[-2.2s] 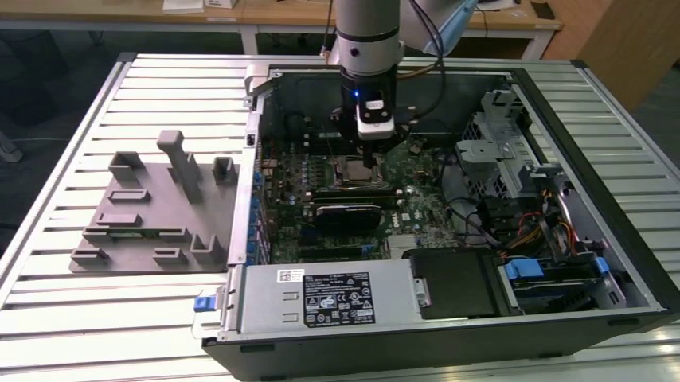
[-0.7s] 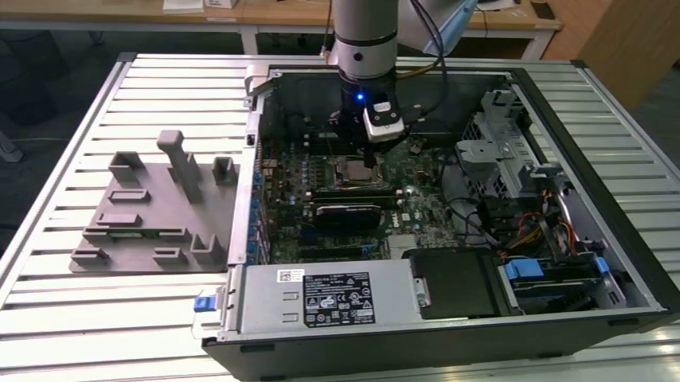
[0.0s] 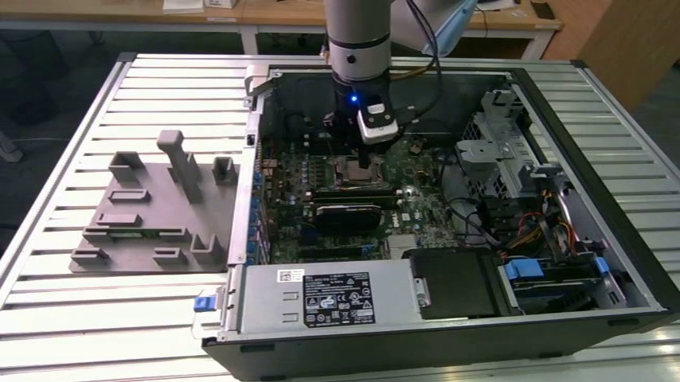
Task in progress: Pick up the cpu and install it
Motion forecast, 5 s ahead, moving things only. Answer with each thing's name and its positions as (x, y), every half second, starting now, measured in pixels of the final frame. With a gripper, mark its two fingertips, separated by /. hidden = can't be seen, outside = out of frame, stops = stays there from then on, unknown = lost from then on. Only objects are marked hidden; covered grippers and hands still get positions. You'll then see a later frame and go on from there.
gripper: (363, 170)/(362, 169) (362, 169)/(362, 169) (359, 170)/(358, 170) (355, 171)/(354, 171) (354, 172)/(354, 172) (352, 173)/(351, 173) (344, 174)/(344, 174) stops

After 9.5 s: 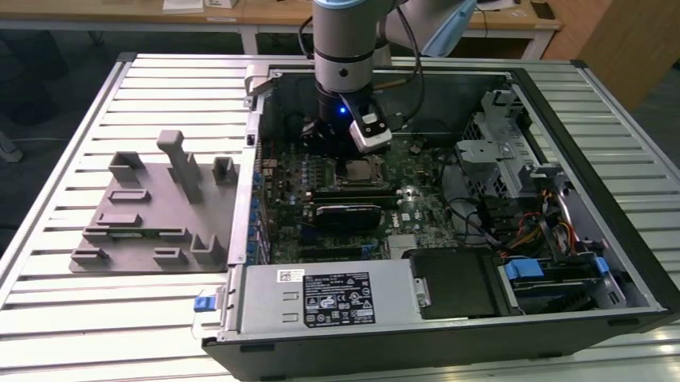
gripper: (339, 176)/(339, 176) (340, 174)/(339, 174) (340, 171)/(340, 171) (340, 171)/(340, 171) (344, 171)/(343, 171) (353, 171)/(353, 171) (360, 171)/(360, 170) (360, 169)/(360, 169) (361, 165)/(360, 165) stops

